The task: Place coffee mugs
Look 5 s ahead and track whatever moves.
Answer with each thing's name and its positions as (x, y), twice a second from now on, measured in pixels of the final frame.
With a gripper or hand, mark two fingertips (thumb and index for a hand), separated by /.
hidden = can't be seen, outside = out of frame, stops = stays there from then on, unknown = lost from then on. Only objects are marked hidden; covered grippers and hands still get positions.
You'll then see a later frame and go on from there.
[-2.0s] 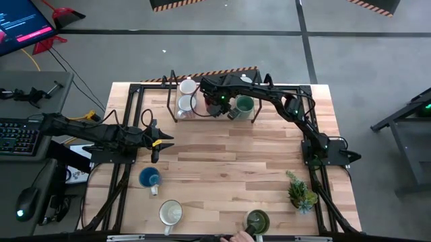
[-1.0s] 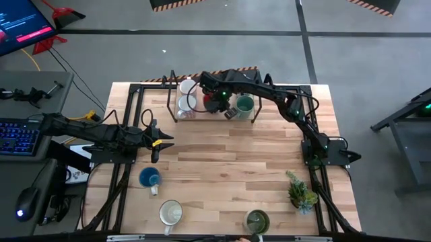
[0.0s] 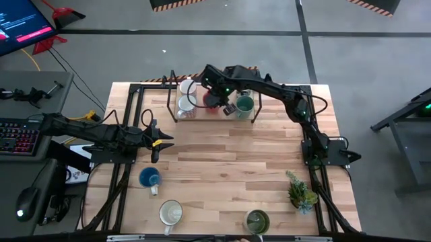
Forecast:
operator's hand: (240, 241)/(244, 239) (222, 235)/(226, 223) outside outside outside outside outside outside outside outside outside
robot's left gripper: (174, 139)/(174, 144) (174, 139)/(174, 144) (174, 139)/(174, 144) (173, 139)/(174, 144) (174, 124)/(175, 129) (158, 70)/(161, 76) (191, 77)/(191, 81) (202, 80)/(202, 83) (215, 91)/(215, 94) (207, 103)/(207, 106) (206, 93)/(207, 98)
robot's right gripper: (213, 104)/(211, 102) (206, 81)/(206, 78) (211, 90)/(211, 87) (208, 104)/(208, 101) (203, 109)/(203, 106) (233, 112)/(233, 108) (262, 122)/(262, 119) (272, 141)/(273, 139) (265, 151)/(265, 149) stops

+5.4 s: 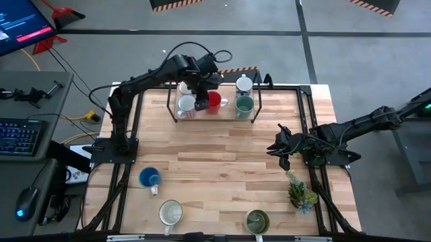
red mug: (213, 103) (213, 103) (213, 103) (213, 103) (213, 103) (213, 101) (212, 98) (212, 94) (212, 91) (211, 92) (211, 95)
robot's left gripper: (207, 94)/(207, 101) (210, 100)/(210, 106) (211, 102)/(211, 109) (214, 103)/(214, 110) (215, 105)/(215, 112) (215, 106)/(215, 110) (214, 105)/(214, 106) (216, 98)/(216, 98) (220, 95)/(220, 95) stops

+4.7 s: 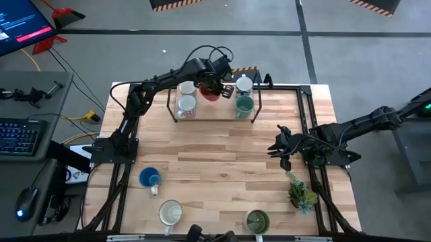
red mug: (210, 92) (211, 97) (213, 99) (215, 99) (217, 99) (218, 99) (218, 99) (218, 99) (219, 98) (221, 97) (223, 96)
robot's left gripper: (218, 93)/(218, 93) (219, 97)/(219, 97) (220, 100)/(221, 101) (221, 101)/(224, 102) (225, 92)/(228, 93) (206, 99)/(208, 103) (207, 102)/(208, 104) (207, 105)/(208, 106) (205, 101)/(206, 102) (208, 99)/(208, 99) (213, 99)/(213, 99)

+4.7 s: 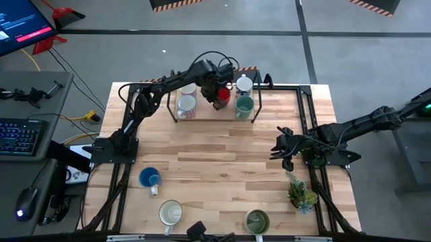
red mug: (222, 96) (224, 95) (225, 95) (226, 94) (228, 93) (228, 92) (230, 91) stops
robot's left gripper: (210, 99)/(211, 100) (214, 100)/(214, 100) (216, 103)/(216, 104) (218, 100)/(218, 101) (220, 99)/(220, 99) (225, 102)/(225, 102) (227, 108)/(227, 108) (226, 95)/(226, 95) (221, 86)/(222, 88) (197, 84)/(198, 87) (177, 86)/(178, 89)
robot's right gripper: (271, 154)/(271, 151) (271, 154)/(271, 151) (271, 154)/(271, 152) (271, 154)/(271, 152) (271, 155)/(271, 152) (271, 155)/(271, 152) (272, 155)/(272, 153) (273, 154)/(273, 152) (270, 153)/(270, 150) (263, 95)/(265, 93) (250, 66)/(251, 63)

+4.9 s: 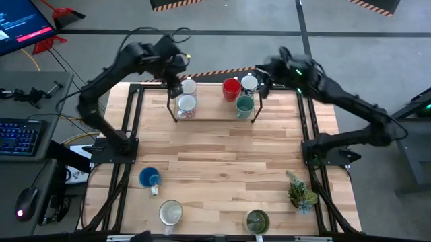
robot's left gripper: (180, 82)/(181, 85) (179, 95)/(181, 98) (188, 106)/(190, 109) (193, 112)/(194, 116) stops
robot's right gripper: (254, 69)/(256, 66) (241, 52)/(243, 49) (230, 71)/(231, 67) (231, 79)/(232, 74) (231, 80)/(232, 76) (233, 81)/(233, 76) (233, 80)/(234, 75) (230, 80)/(231, 75) (229, 80)/(230, 75) (229, 83)/(229, 79) (229, 83)/(229, 80)

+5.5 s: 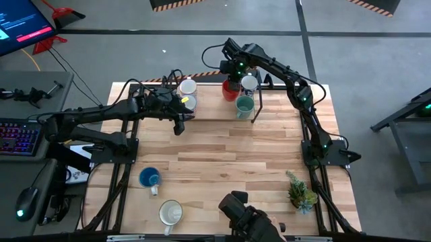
robot's left gripper: (193, 112)/(194, 116) (193, 112)/(194, 116) (193, 113)/(194, 116) (193, 113)/(194, 116) (193, 113)/(194, 116) (191, 115)/(192, 118) (192, 120)/(192, 124) (181, 131)/(181, 135) (166, 143)/(165, 148) (172, 151)/(171, 156) (172, 151)/(171, 156)
robot's right gripper: (228, 81)/(229, 80) (228, 81)/(228, 81) (228, 81)/(228, 80) (228, 82)/(229, 79) (230, 77)/(231, 73) (233, 108)/(233, 104) (229, 133)/(228, 129) (237, 153)/(236, 149) (264, 156)/(264, 151) (263, 163)/(263, 159) (262, 163)/(262, 159)

